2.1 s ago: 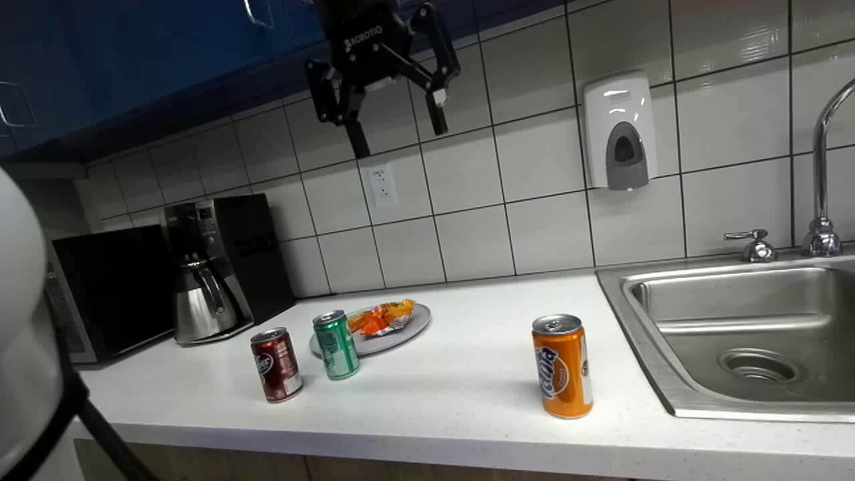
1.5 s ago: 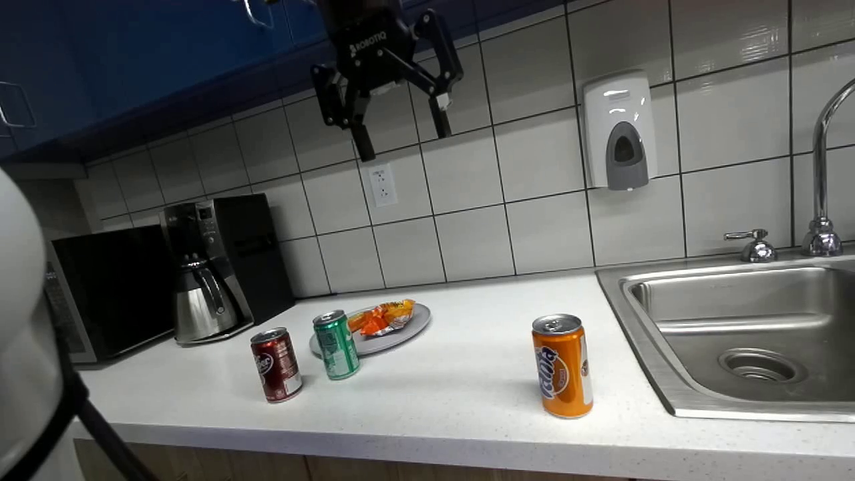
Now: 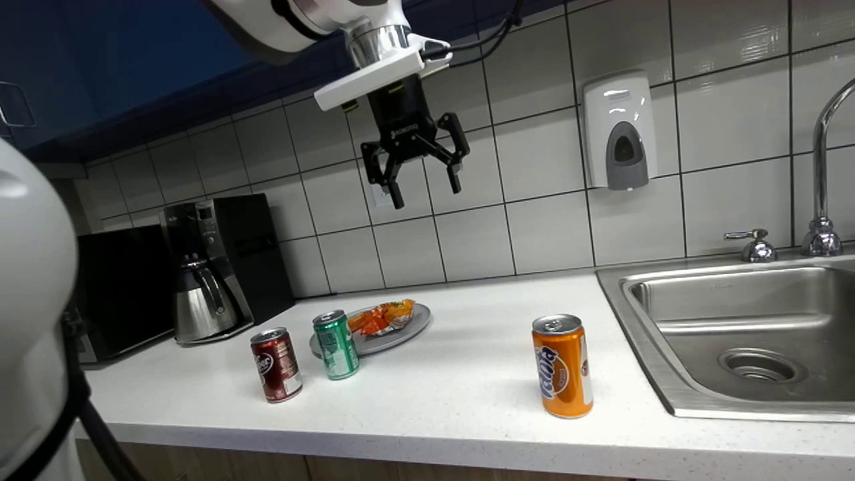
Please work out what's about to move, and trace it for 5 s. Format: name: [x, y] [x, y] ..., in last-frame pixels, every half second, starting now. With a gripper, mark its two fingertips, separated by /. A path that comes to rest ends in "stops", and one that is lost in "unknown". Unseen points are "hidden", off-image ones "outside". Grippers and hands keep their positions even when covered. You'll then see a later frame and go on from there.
gripper: [458, 193]/[404, 208] [443, 213]/[393, 223] [437, 226]/[391, 235] [421, 232]/[378, 241] [392, 243]/[351, 251] [381, 252]/[342, 259] [387, 268]/[350, 274] [385, 274]/[350, 278] [385, 273]/[351, 278] [377, 273]/[345, 277] [361, 283]/[334, 283]

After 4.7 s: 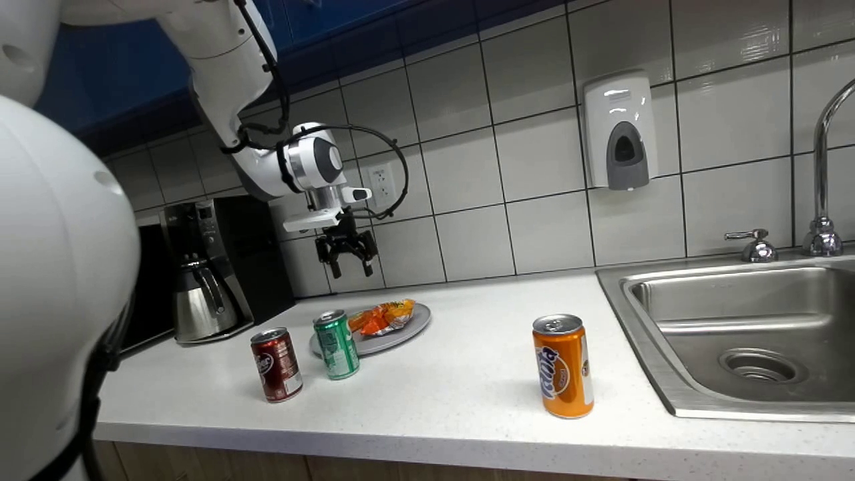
orange wrapped snack bar: [359, 319] [359, 319] [359, 319] [359, 319] [359, 319] [359, 319] [359, 319] [359, 319] [357, 315] [356, 305] [356, 300]
gripper: [369, 274]/[339, 277] [363, 289]/[338, 288] [366, 297]/[342, 296] [363, 308]/[340, 304] [364, 312]/[342, 308] [366, 314]/[344, 309] [365, 318]/[344, 312] [362, 322]/[349, 318] [360, 319]/[351, 317] [362, 302]/[352, 300] [369, 297]/[357, 296]

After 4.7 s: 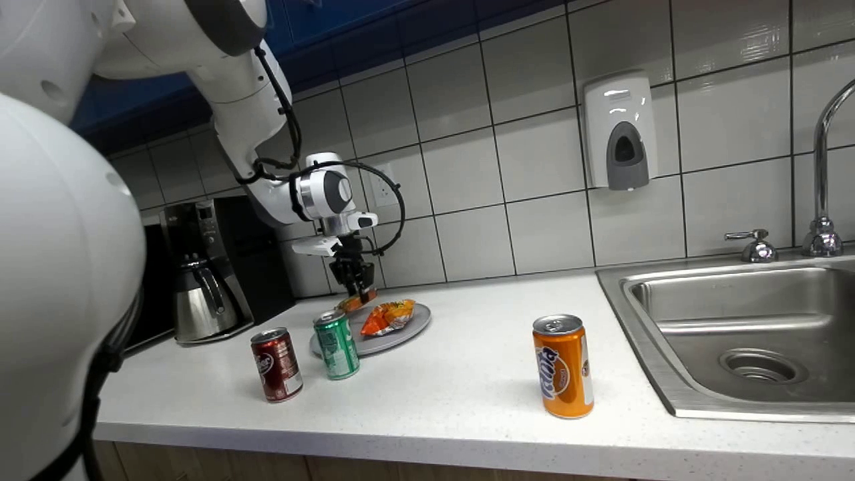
gripper: [365, 300]/[354, 298] [370, 292]/[359, 291] [366, 295]/[355, 294] [368, 292]/[353, 290] [372, 284]/[348, 282] [369, 278]/[345, 276] [367, 278]/[342, 276] [366, 283]/[341, 281] [361, 283]/[336, 281] stops

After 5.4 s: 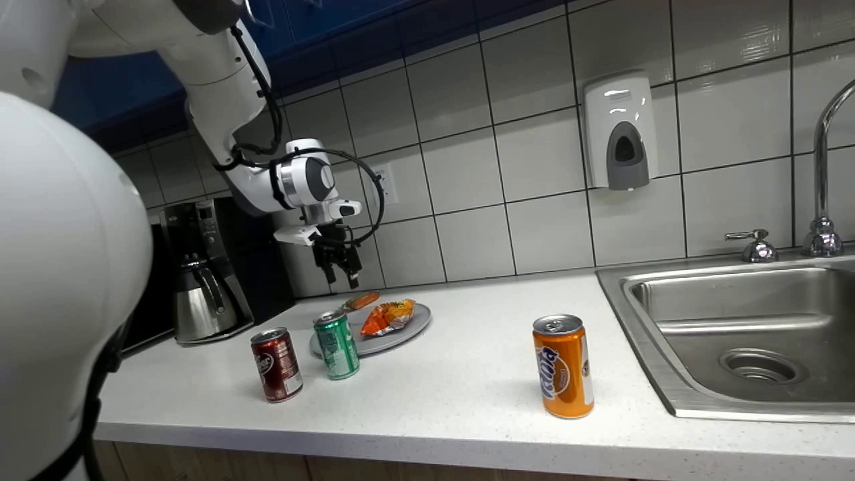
gripper: [355, 286]/[332, 282] [353, 289]/[335, 284] [353, 288]/[339, 283] [353, 288]/[343, 283] [357, 295]/[352, 289] [359, 300]/[357, 293] [371, 300]/[371, 293] [383, 300]/[382, 293] [383, 303]/[383, 296] [385, 307]/[385, 300] [388, 310]/[388, 305]

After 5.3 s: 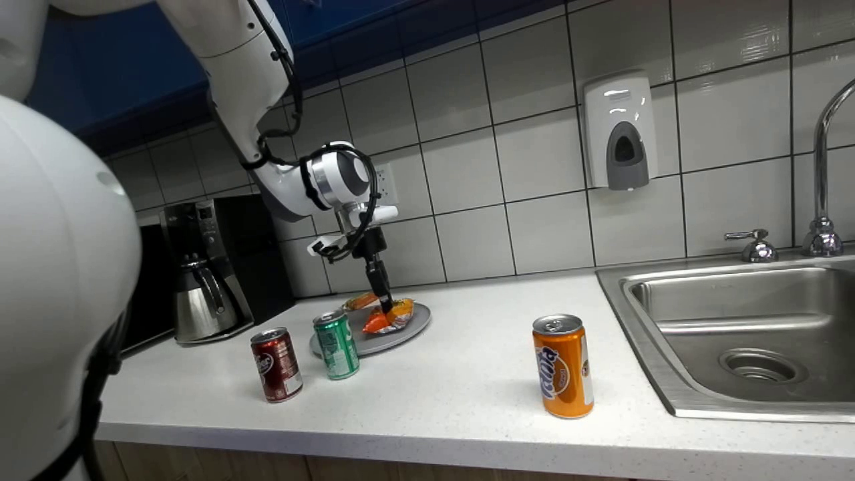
orange chip bag: [389, 317] [391, 316] [393, 312] [401, 309] [411, 303] [423, 297] [429, 292] [436, 290] [449, 289] [464, 294] [475, 302]
gripper: [390, 310]/[389, 307] [390, 306]/[390, 306] [391, 302]/[391, 302] [394, 299]/[394, 299] [413, 291]/[413, 291] [419, 287]/[419, 287] [424, 282]/[424, 281] [430, 283]/[430, 283] [444, 277]/[444, 277] [461, 284]/[461, 283] [472, 292]/[472, 292]

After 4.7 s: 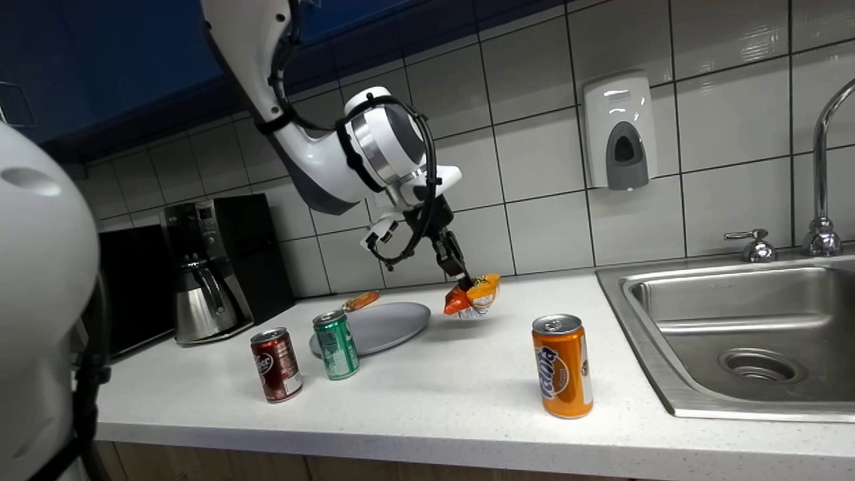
orange chip bag: [472, 297] [477, 307] [477, 319] stops
gripper: [468, 287]/[468, 287] [473, 297]/[473, 296] [471, 297]/[468, 282] [450, 293]/[447, 269] [432, 291]/[425, 268] [437, 289]/[424, 269] [448, 287]/[432, 269] [441, 289]/[425, 270] [435, 287]/[420, 268] [435, 291]/[420, 272] [452, 293]/[437, 273]

